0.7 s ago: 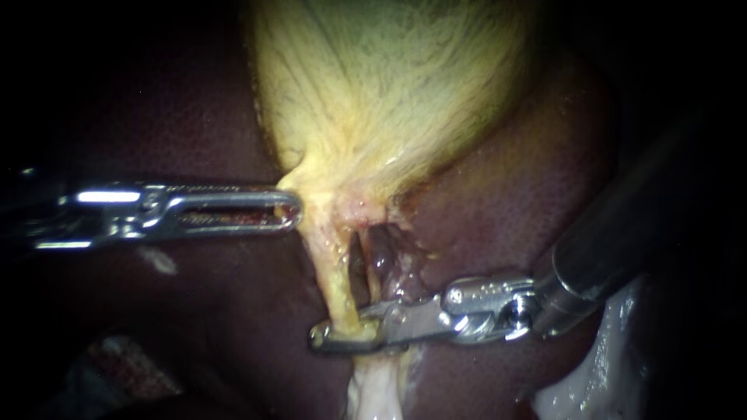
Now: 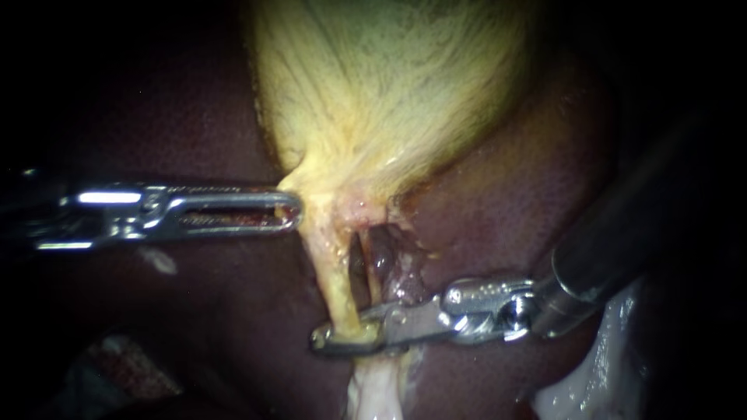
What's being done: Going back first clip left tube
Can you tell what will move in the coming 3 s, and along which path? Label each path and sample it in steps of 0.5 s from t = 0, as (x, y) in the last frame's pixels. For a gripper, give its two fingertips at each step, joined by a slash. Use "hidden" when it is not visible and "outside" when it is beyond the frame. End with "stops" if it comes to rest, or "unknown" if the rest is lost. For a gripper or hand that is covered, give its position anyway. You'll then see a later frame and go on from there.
pale plastic surgical clip: (349, 334) (355, 323) (359, 316) stops
left gripper: (299, 205)/(299, 217) (299, 206)/(299, 218) (298, 207)/(298, 218) (298, 207)/(298, 218) (314, 207)/(314, 219) (340, 209)/(339, 220) (361, 210)/(360, 220)
right gripper: (315, 334)/(314, 349) (329, 302)/(322, 351) (354, 280)/(349, 345) (407, 258)/(402, 327) (441, 245)/(435, 317) (453, 240)/(449, 314) (463, 237)/(460, 312)

